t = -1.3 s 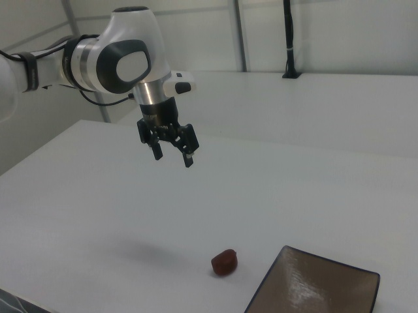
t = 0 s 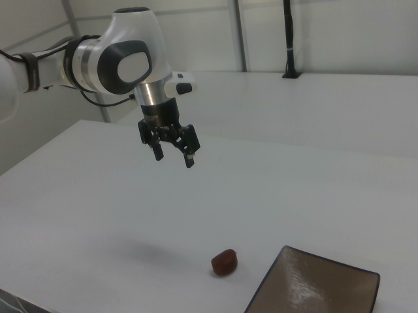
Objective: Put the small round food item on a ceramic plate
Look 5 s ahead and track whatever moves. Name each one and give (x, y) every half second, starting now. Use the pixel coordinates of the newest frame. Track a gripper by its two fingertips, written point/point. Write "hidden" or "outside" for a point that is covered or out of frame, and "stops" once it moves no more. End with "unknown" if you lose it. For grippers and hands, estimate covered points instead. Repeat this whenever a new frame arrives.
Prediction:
small reddish-brown food item: (225, 262) (225, 262) (225, 262) (225, 262) (225, 262) (225, 262) (230, 257) (252, 256) (284, 272) (311, 297) (299, 299)
gripper: (191, 168)/(163, 162) (197, 174)/(168, 169) (227, 201)/(198, 198) (246, 246)/(216, 238) (242, 263)/(213, 252) (235, 274)/(219, 268) (235, 264)/(231, 262) (259, 259)/(253, 257) (296, 275)/(274, 270) (308, 268)/(268, 260) (261, 203)/(225, 193)

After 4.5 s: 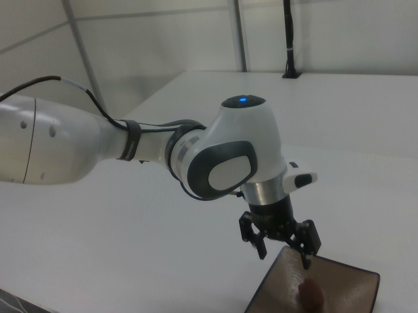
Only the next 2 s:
small reddish-brown food item: (311, 297) (300, 299) stops
gripper: (308, 268)/(268, 260) (261, 204)/(225, 193) (202, 164)/(175, 156) (171, 163)/(145, 156) (177, 157)/(151, 151)

